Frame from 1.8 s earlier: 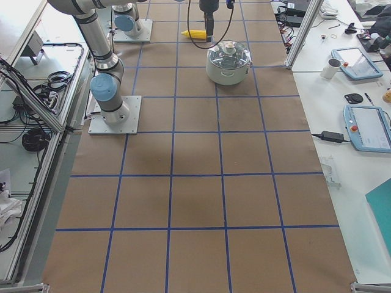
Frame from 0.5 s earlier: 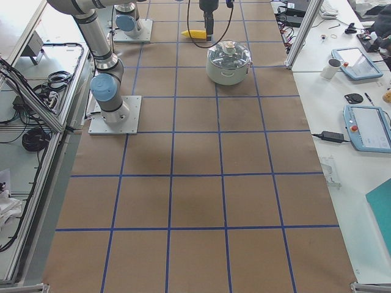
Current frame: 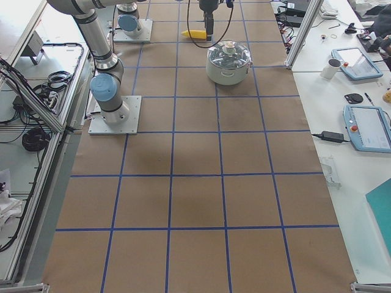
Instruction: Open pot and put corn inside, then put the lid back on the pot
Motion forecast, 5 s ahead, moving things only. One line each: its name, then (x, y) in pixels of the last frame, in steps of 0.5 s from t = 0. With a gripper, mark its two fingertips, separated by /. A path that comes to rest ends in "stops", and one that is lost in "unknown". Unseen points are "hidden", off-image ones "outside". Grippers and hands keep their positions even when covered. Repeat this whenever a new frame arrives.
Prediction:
glass pot lid: (229, 54) (229, 54) (229, 54) (229, 54) (229, 54) (229, 54) (229, 54) (228, 53) (222, 44) (215, 36) (212, 38)
yellow corn cob: (195, 34) (195, 34) (195, 34) (195, 34) (195, 33) (193, 32) (191, 31) (190, 29) (200, 22) (209, 14) (222, 24)
robot's left gripper: (206, 18)/(204, 25) (204, 26)/(202, 33) (202, 32)/(200, 38) (199, 33)/(197, 39) (197, 35)/(195, 39) (195, 35)/(195, 37) (192, 34)/(192, 37) (190, 34)/(189, 36) (197, 27)/(197, 30) (210, 17)/(210, 19) (224, 16)/(224, 18)
robot's right gripper: (208, 30)/(209, 41) (209, 30)/(211, 41) (217, 30)/(219, 41) (230, 35)/(232, 45) (234, 44)/(236, 54) (232, 44)/(233, 54) (231, 46)/(232, 53) (231, 47)/(232, 52) (228, 34)/(229, 39) (218, 27)/(218, 33) (213, 29)/(213, 35)

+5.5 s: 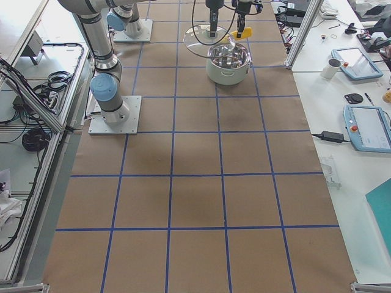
glass pot lid: (210, 40) (209, 40) (209, 40) (209, 40) (209, 40) (210, 41) (217, 43) (224, 46) (230, 49) (230, 51) (230, 52)
yellow corn cob: (236, 35) (233, 42) (229, 49) (229, 58) (229, 61) stops
robot's left gripper: (237, 35)/(237, 37) (238, 46)/(238, 49) (231, 51)/(232, 54) (230, 50)/(231, 55) (230, 44)/(232, 51) (230, 24)/(231, 30) outside/(223, 1) outside outside outside outside
robot's right gripper: (213, 31)/(213, 37) (213, 31)/(213, 38) (212, 32)/(213, 38) (212, 32)/(213, 38) (212, 32)/(212, 38) (212, 32)/(213, 38) (219, 34)/(220, 40) (233, 40)/(233, 46) (232, 43)/(233, 49) (232, 46)/(232, 52) (232, 47)/(233, 52)

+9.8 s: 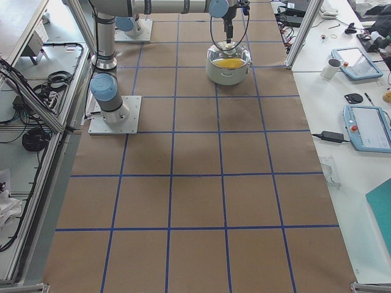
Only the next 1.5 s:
robot's right gripper: (226, 35)/(229, 45) (216, 25)/(219, 36) (221, 34)/(223, 46) (221, 34)/(223, 46)

